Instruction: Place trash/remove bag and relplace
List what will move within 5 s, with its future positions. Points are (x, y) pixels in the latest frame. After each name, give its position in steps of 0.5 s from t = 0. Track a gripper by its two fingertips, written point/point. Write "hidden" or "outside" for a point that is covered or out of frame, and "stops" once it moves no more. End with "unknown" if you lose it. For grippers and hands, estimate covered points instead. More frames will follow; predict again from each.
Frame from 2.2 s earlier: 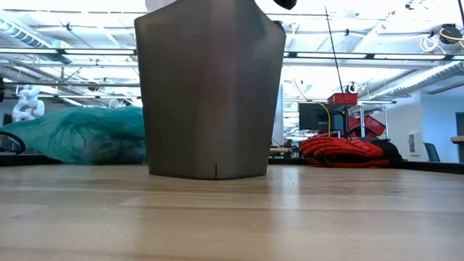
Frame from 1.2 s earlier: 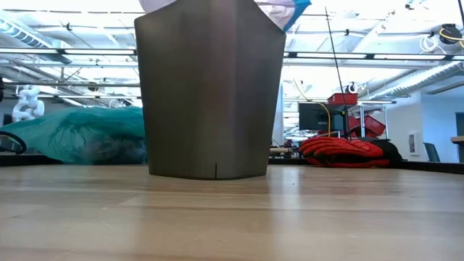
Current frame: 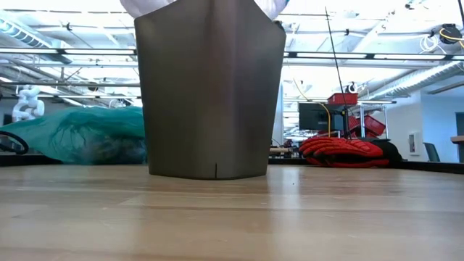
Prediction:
translucent trash bag with blue band: (206, 22) (207, 23) (210, 24) (211, 26) (212, 27) (210, 29) (209, 32) (211, 33) (209, 33) (203, 33) (208, 33)
robot's right gripper: outside outside outside outside outside (196, 58)/(196, 58) (202, 86)/(202, 86) (220, 31)/(220, 31) (206, 72)/(206, 72) (217, 17)/(217, 18) (197, 3)/(198, 14)

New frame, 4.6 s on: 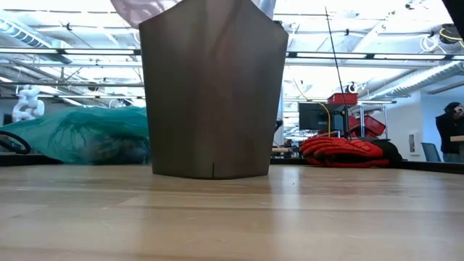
translucent trash bag with blue band: (202, 33) (210, 33) (210, 33) (215, 32) (218, 31) (219, 30) (215, 30) (211, 30) stops
robot's right gripper: outside/(212, 3) (192, 16)/(194, 26) (183, 33)/(183, 35) (202, 21)/(202, 21) (185, 24)/(186, 36) (179, 36)/(180, 40) (211, 27)/(211, 27) (219, 60)/(219, 60) (218, 65)/(218, 65) stops

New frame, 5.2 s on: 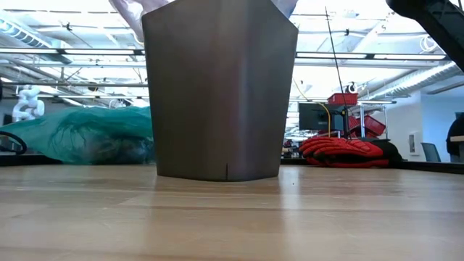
dark gray trash bin: (219, 85) (219, 85) (219, 85) (216, 84) (210, 83) stops
translucent trash bag with blue band: (210, 30) (210, 30) (211, 30) (207, 31) (195, 32) (192, 34) (196, 32) (200, 31) (202, 31) (199, 32) (197, 32)
robot's left gripper: outside outside outside outside (161, 8)/(161, 8) outside outside outside outside outside outside
robot's right gripper: (214, 62)/(214, 62) (216, 62)/(216, 62) (216, 62)/(216, 62) (219, 65)/(219, 65) (222, 69)/(222, 69) (220, 67)/(220, 67) (219, 67)/(219, 67) (220, 67)/(220, 67) (221, 68)/(221, 68) (230, 24)/(232, 30) outside

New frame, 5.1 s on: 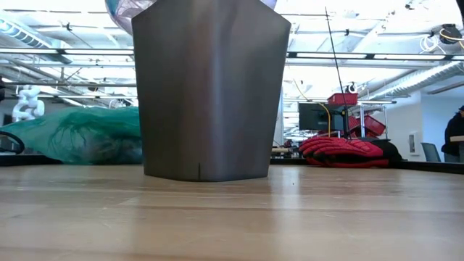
dark gray trash bin: (209, 83) (206, 83) (199, 82) (199, 82) (199, 82) (198, 82) (196, 82) (194, 82) stops
translucent trash bag with blue band: (196, 33) (191, 33) (185, 34) (183, 35) (184, 36) (187, 36) (185, 37) (182, 37) (179, 38) (177, 40) (176, 41)
robot's left gripper: (199, 4)/(199, 4) (187, 36)/(187, 36) (185, 44)/(185, 44) (182, 44)/(182, 44) (181, 43)/(181, 43) (176, 40)/(176, 40) (175, 43)/(175, 43) (176, 44)/(176, 44) (177, 47)/(177, 47) (173, 40)/(173, 40) (165, 34)/(165, 34)

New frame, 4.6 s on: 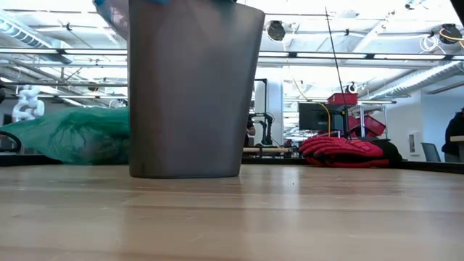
dark gray trash bin: (191, 81) (191, 81) (191, 81) (191, 81) (191, 81) (191, 81) (191, 81) (191, 81) (186, 80) (180, 79) (180, 79)
translucent trash bag with blue band: (176, 40) (176, 41) (177, 42) (177, 42) (177, 42) (177, 42) (177, 42) (180, 41) (182, 45) (184, 48) (186, 46)
robot's left gripper: (172, 38)/(172, 38) (164, 32)/(164, 32) outside (146, 48)/(146, 48) (151, 46)/(151, 46) (151, 46)/(151, 46) (152, 46)/(152, 46) (152, 44)/(152, 44) (156, 42)/(156, 42) stops
robot's right gripper: outside outside outside outside/(234, 6) (222, 16)/(237, 27) (235, 8)/(249, 18) (227, 28)/(228, 29) (261, 1)/(261, 1) (278, 12)/(278, 12) (263, 42)/(263, 42) outside/(285, 6)

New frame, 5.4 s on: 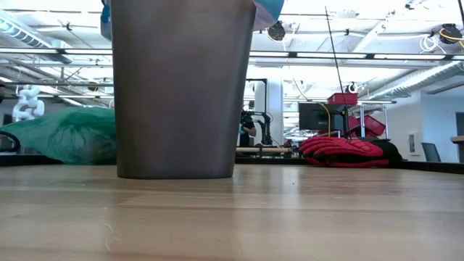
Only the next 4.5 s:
dark gray trash bin: (180, 79) (180, 79) (180, 79) (180, 79) (176, 78) (174, 78) (174, 78) (174, 78) (183, 77) (190, 76)
translucent trash bag with blue band: (186, 46) (186, 46) (186, 46) (185, 46) (181, 47) (178, 49) (176, 50) (177, 51) (186, 50) (193, 49)
robot's left gripper: (157, 42)/(157, 42) (157, 42)/(157, 42) (157, 42)/(157, 42) (157, 42)/(157, 42) (157, 42)/(157, 42) (152, 18)/(152, 18) (118, 52)/(118, 52) (110, 48)/(110, 48) (122, 43)/(122, 43) (127, 45)/(127, 45)
robot's right gripper: outside (219, 3)/(222, 8) outside/(227, 9) (231, 30)/(231, 30) (225, 69)/(225, 69) (228, 74)/(228, 74) (230, 75)/(230, 75) (230, 73)/(230, 73) (248, 48)/(248, 48) (255, 63)/(257, 64)

